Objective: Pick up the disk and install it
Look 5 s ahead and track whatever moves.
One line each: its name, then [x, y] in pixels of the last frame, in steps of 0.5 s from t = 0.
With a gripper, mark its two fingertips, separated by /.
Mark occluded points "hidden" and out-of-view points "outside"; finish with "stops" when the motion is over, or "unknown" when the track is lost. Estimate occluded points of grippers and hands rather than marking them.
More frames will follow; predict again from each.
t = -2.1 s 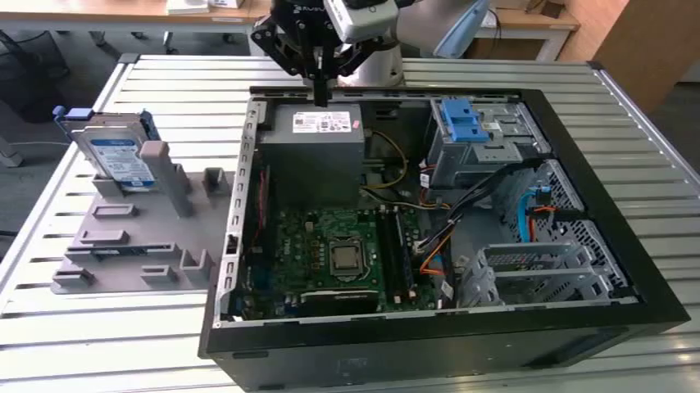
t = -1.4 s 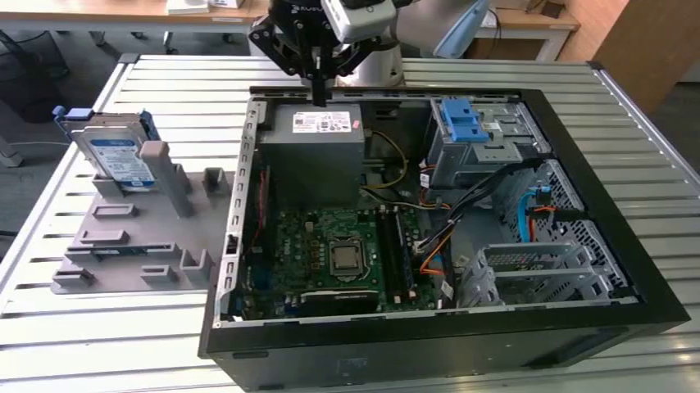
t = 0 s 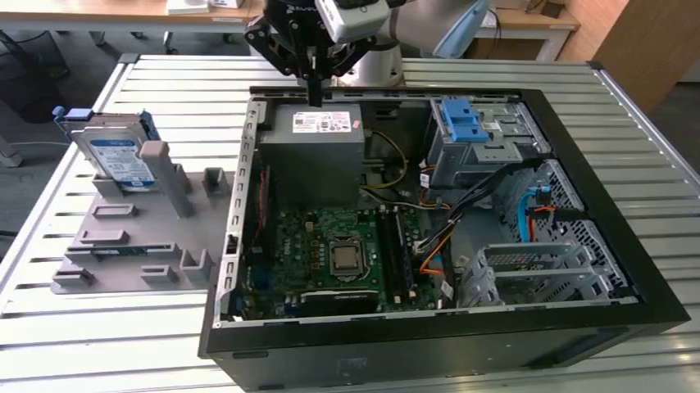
gripper: [318, 104]/[318, 104] [317, 104]/[316, 104] [316, 105]/[315, 105] [315, 105]/[315, 105] [313, 105]/[312, 105] [310, 105]/[309, 105] [307, 105]/[306, 105] stops

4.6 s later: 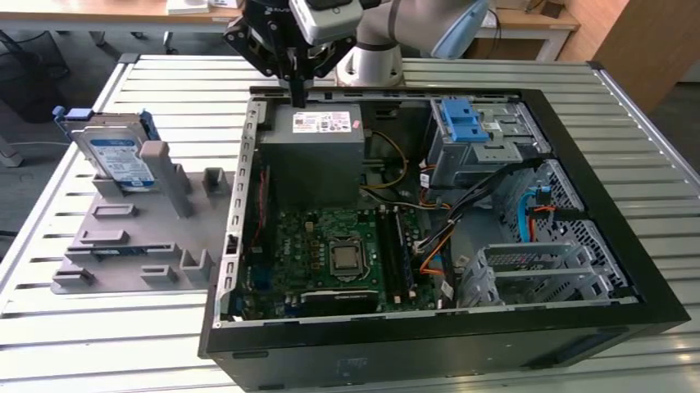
gripper: [302, 106]/[301, 106] [301, 106]/[301, 106] [300, 106]/[300, 106] [299, 106]/[298, 106] [296, 107]/[296, 107] [294, 107]/[293, 107] [291, 107]/[291, 107] [289, 108]/[288, 108] stops

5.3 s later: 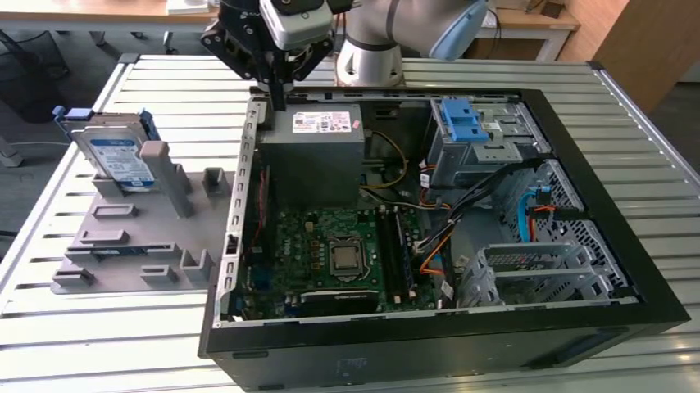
gripper: [283, 109]/[283, 109] [275, 110]/[275, 110] [274, 111]/[274, 111] [273, 111]/[273, 111] [271, 111]/[271, 111] [267, 111]/[267, 111] [263, 112]/[263, 112] [261, 112]/[261, 112] [259, 112]/[259, 112] stops

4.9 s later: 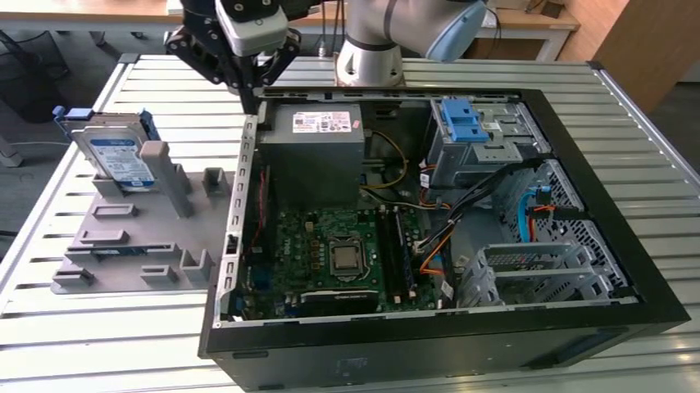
gripper: [256, 113]/[255, 113] [254, 113]/[253, 113] [252, 113]/[251, 113] [250, 114]/[250, 114] [249, 114]/[249, 114] [248, 114]/[247, 114] [247, 115]/[246, 115] stops

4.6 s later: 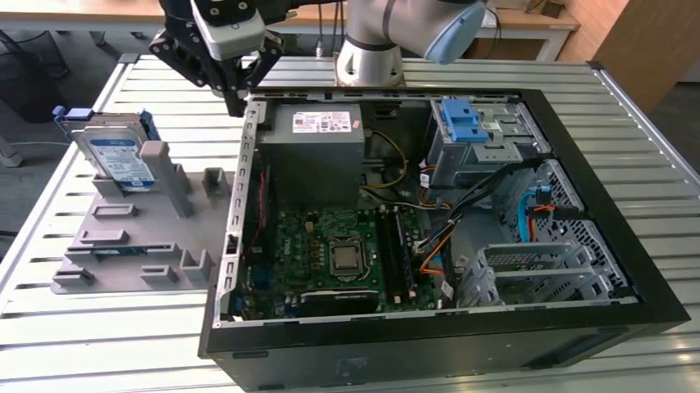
gripper: [241, 115]/[241, 115] [241, 115]/[241, 115] [241, 115]/[240, 115] [239, 115]/[239, 115] [238, 116]/[237, 116] [235, 116]/[234, 116] [232, 116]/[232, 116] [229, 116]/[228, 116] [222, 116]/[221, 116] [207, 116]/[206, 116] [192, 116]/[191, 116]

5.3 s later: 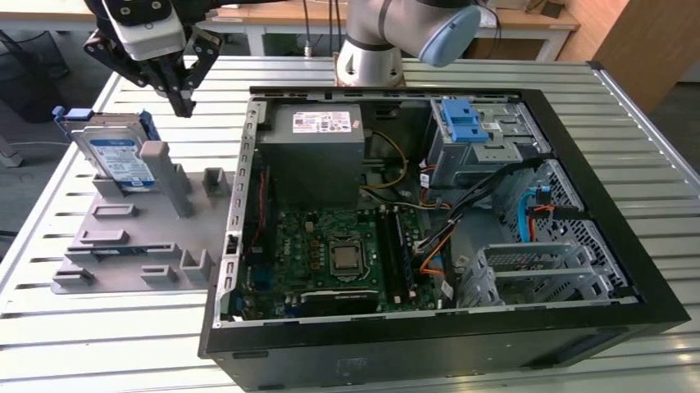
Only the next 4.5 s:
gripper: [190, 116]/[189, 116] [189, 116]/[189, 116] [187, 116]/[186, 116] [184, 116]/[183, 116] [182, 117]/[181, 117] [180, 117]/[179, 117] [178, 117]/[177, 117] stops

